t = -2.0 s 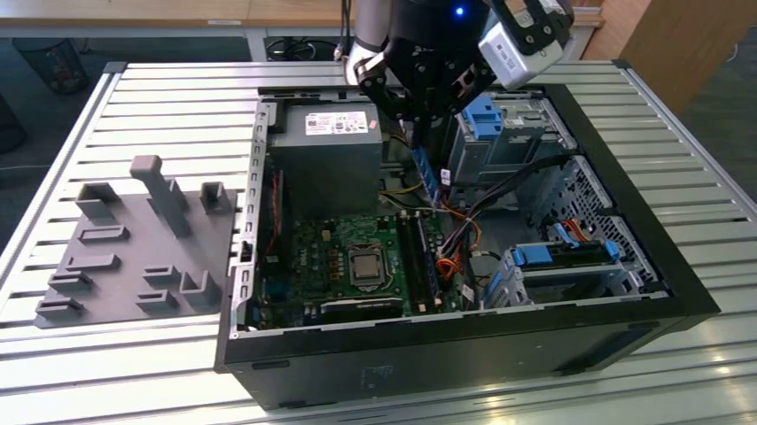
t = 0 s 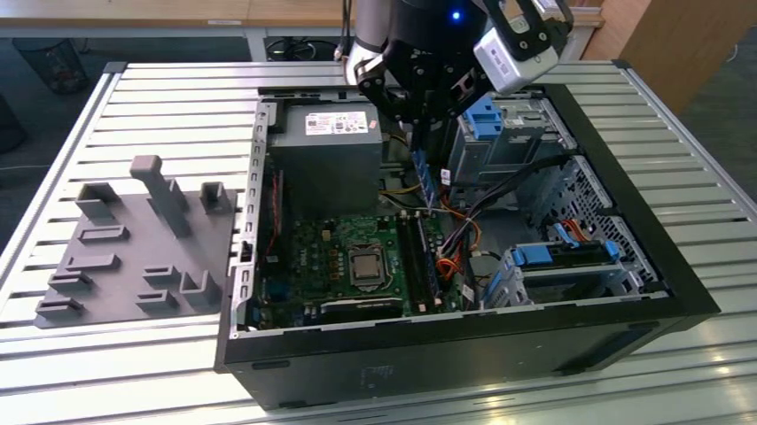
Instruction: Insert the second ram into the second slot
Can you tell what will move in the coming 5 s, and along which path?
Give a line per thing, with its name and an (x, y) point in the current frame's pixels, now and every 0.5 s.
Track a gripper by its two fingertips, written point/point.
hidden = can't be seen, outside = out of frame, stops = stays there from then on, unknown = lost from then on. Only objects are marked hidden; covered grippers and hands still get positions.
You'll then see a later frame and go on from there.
blue RAM stick: (421, 164) (421, 165) (421, 166) (420, 167) (420, 168) (420, 170) (420, 171) (419, 173) (419, 176) (418, 180) (418, 183)
black robot gripper: (415, 155)/(422, 153) (415, 156)/(422, 154) (415, 156)/(422, 155) (415, 157)/(422, 156) (414, 159)/(421, 158) (414, 160)/(421, 159) (414, 161)/(421, 160) (413, 163)/(421, 162) (413, 166)/(420, 165) (412, 170)/(419, 169) (412, 172)/(419, 171)

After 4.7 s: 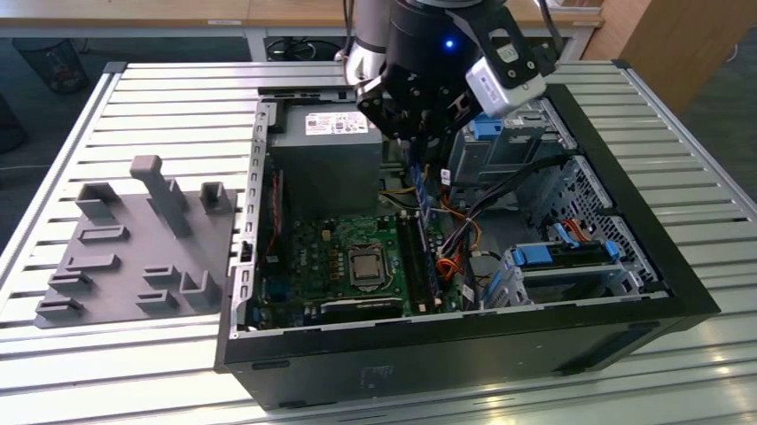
blue RAM stick: (418, 182) (418, 184) (418, 186) (418, 187) (418, 188) (418, 190) (418, 191) (418, 193) stops

